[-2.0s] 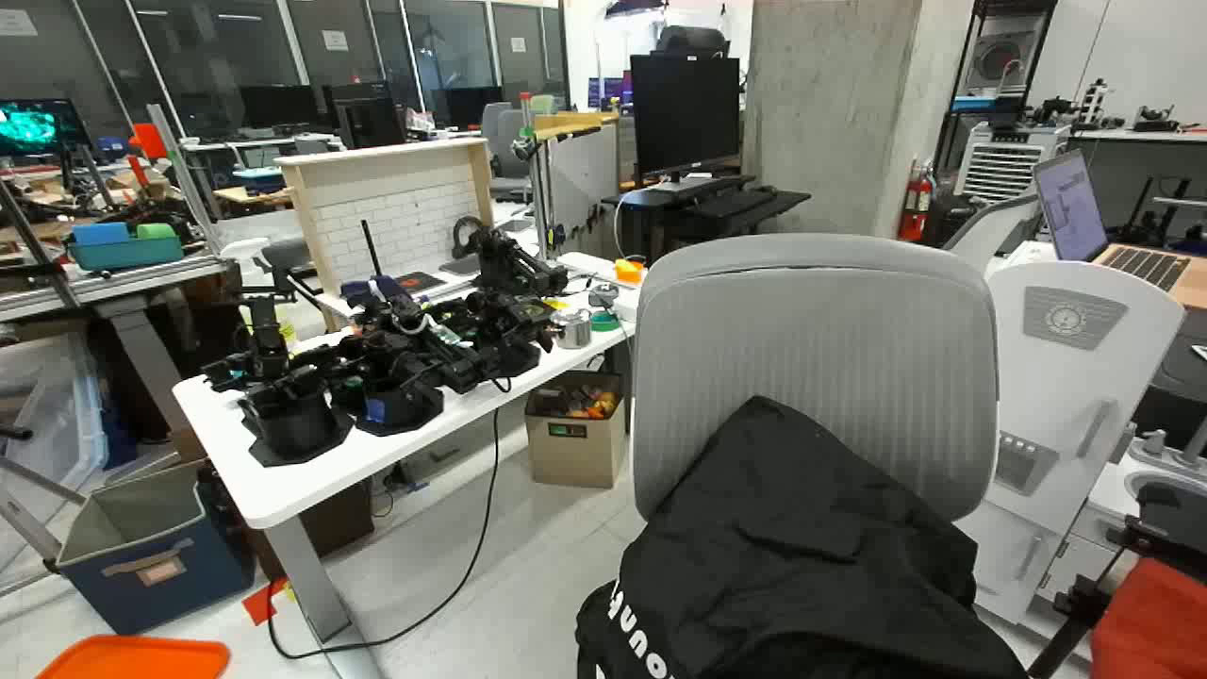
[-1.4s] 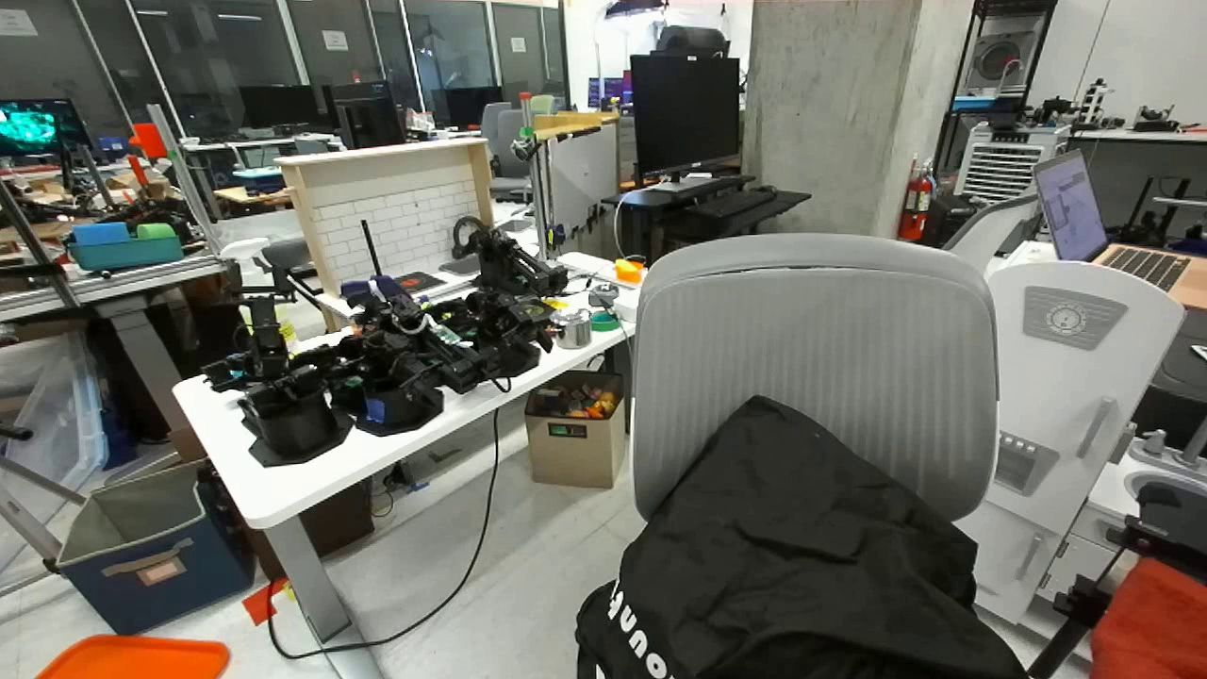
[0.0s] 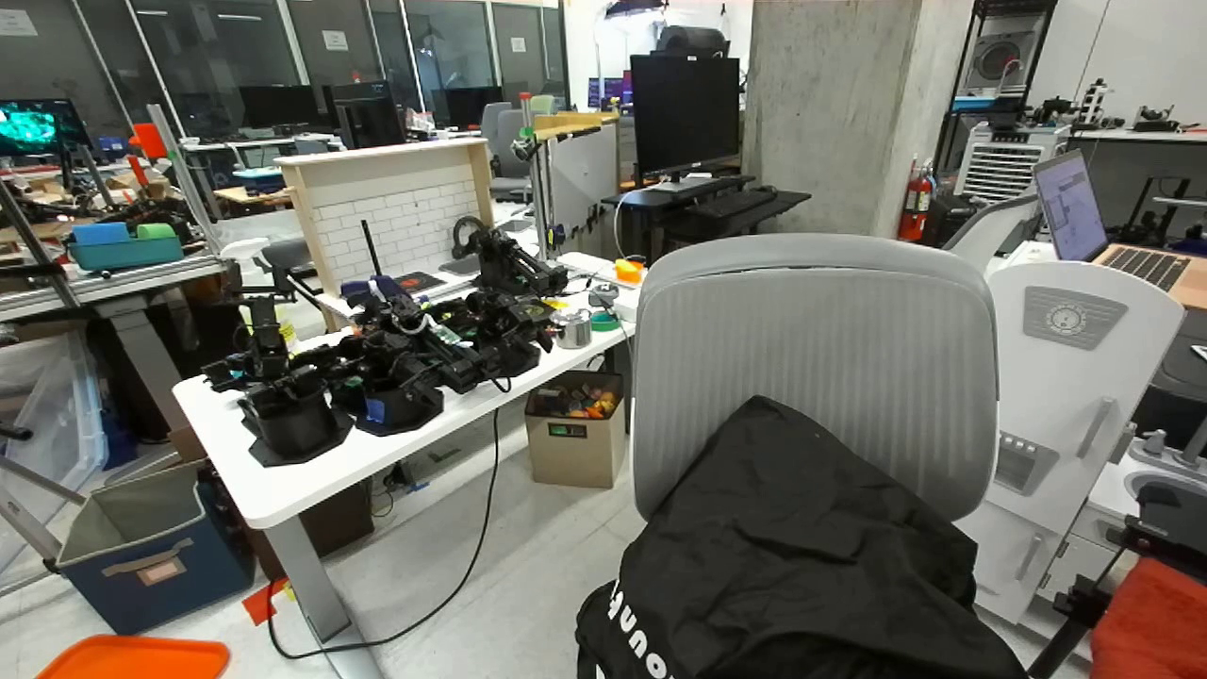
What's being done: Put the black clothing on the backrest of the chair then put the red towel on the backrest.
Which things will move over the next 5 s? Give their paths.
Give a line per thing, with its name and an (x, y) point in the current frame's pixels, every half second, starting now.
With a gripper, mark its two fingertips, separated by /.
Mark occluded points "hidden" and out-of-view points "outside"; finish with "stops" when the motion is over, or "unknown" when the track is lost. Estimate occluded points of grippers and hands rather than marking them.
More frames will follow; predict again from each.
black cloth with white lettering: (785, 573) (785, 573) (785, 573) (785, 573) (785, 573) (785, 573) (785, 573) (785, 574) (788, 578) (788, 571) (786, 528)
gripper: outside outside (1085, 153)/(1106, 205) (976, 269)/(971, 323) (901, 333)/(891, 387) (856, 395)/(843, 451) (827, 450)/(818, 512) (814, 487)/(809, 554) (813, 507)/(810, 567) (808, 522)/(807, 544) (809, 520)/(809, 522)

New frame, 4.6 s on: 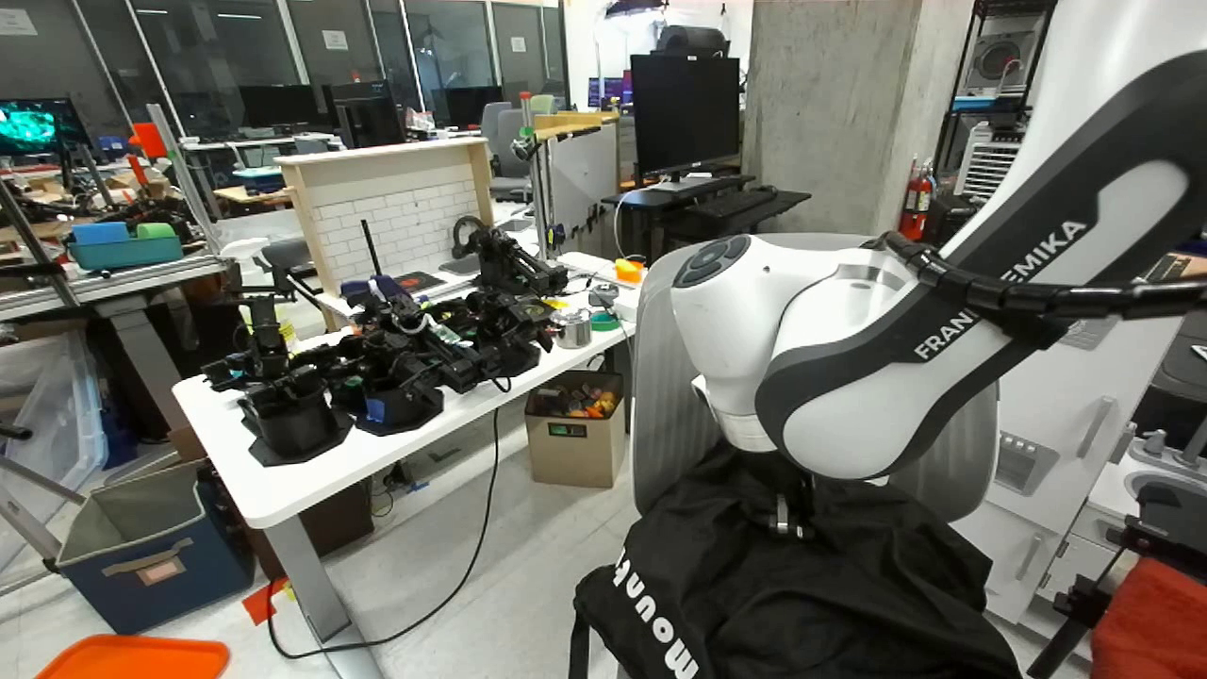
black cloth with white lettering: (788, 570) (785, 518) (782, 467) (779, 410) (799, 275) (845, 243) (871, 233) (886, 215) (890, 212) (837, 284) (819, 298)
gripper: (809, 524)/(808, 538) (808, 514)/(808, 516) (796, 411)/(796, 413) (798, 283)/(798, 284) (838, 131)/(838, 132) (903, 105)/(902, 105) (960, 83)/(959, 83) (984, 4)/(982, 4) (910, 91)/(909, 91) (833, 165)/(832, 165) (814, 190)/(813, 190)

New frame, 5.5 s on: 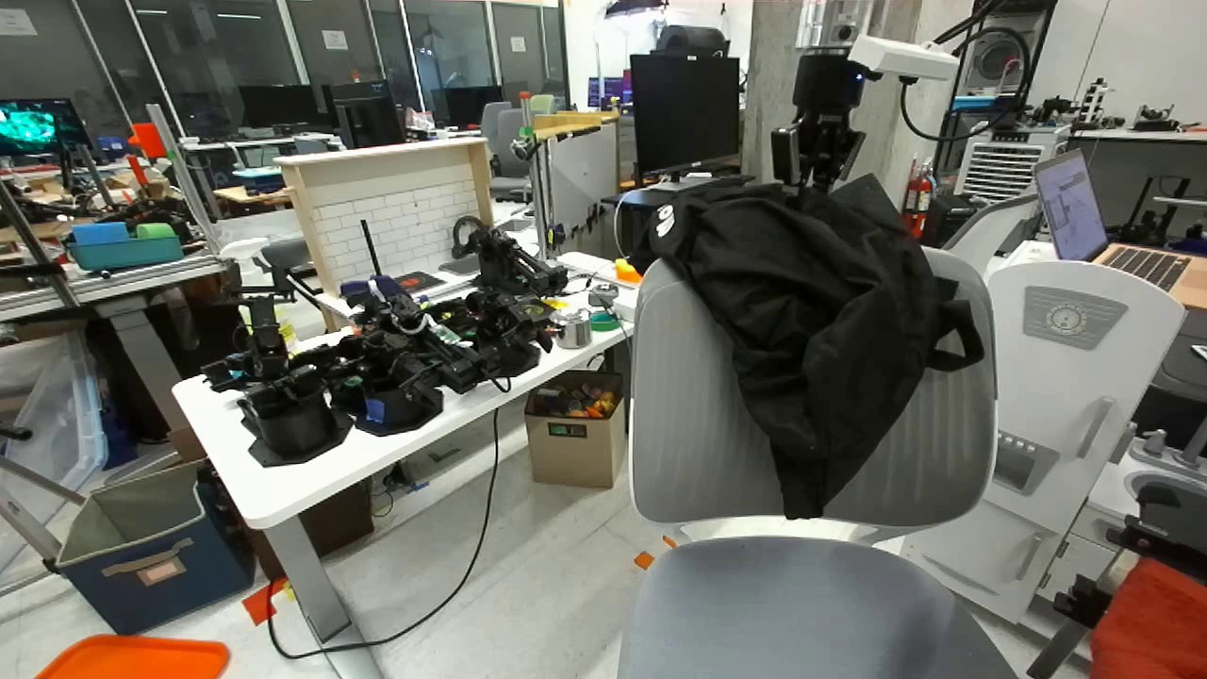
gripper: (814, 214)/(793, 217) (797, 192)/(754, 201) (797, 120)/(753, 132) (783, 167)/(745, 188) (803, 247)/(778, 296) (906, 272)/(891, 329) (916, 298)/(904, 362) (1036, 500)/(1060, 642) outside (1188, 559)/outside (1173, 658)/outside

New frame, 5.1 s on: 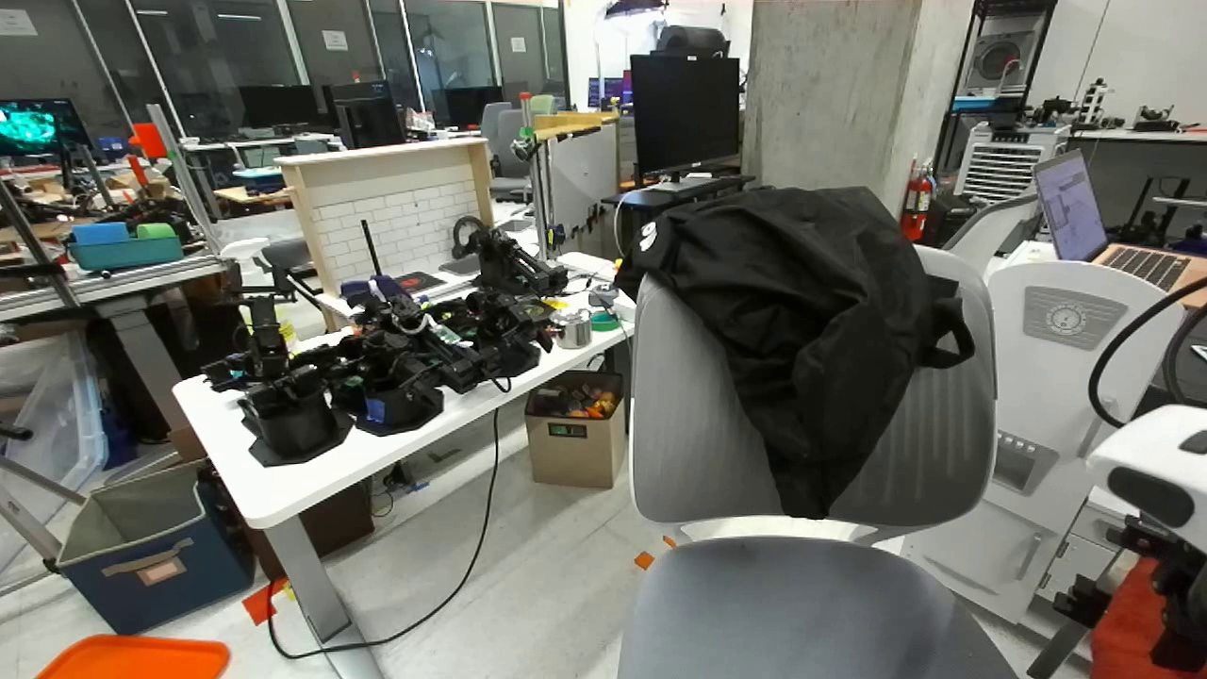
red towel: (1158, 630) (1157, 631) (1157, 631) (1154, 633) (1141, 631) (1130, 572) (1131, 427) (1092, 308) (1025, 231) (978, 176) (954, 131)
gripper: (1174, 668)/outside (1153, 612)/outside (1163, 607)/outside (1160, 641)/outside (1156, 648)/(1162, 662) (1090, 539)/(1093, 551) (1088, 360)/(1089, 369) (1078, 208)/(1077, 215) (978, 175)/(975, 180) (934, 83)/(931, 89) (924, 70)/(921, 75)

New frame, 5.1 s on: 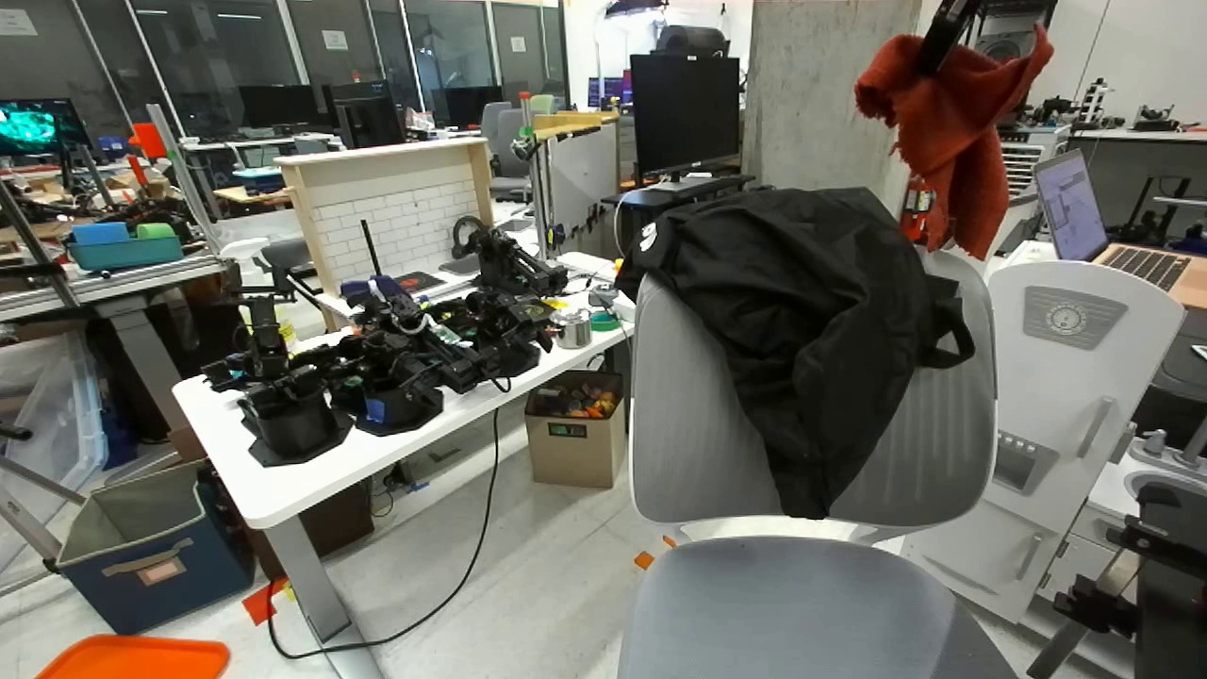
red towel: (951, 124) (915, 70) (847, 54) (774, 108) (798, 127) (846, 160) (868, 190) (879, 205) stops
gripper: (922, 70)/(919, 76) (891, 13)/(887, 19) outside (714, 77)/(711, 83) (765, 68)/(761, 74) (826, 112)/(823, 117) (854, 177)/(849, 185) (874, 135)/(858, 167) (871, 65)/(851, 111) (832, 41)/(813, 94) (844, 40)/(826, 93)

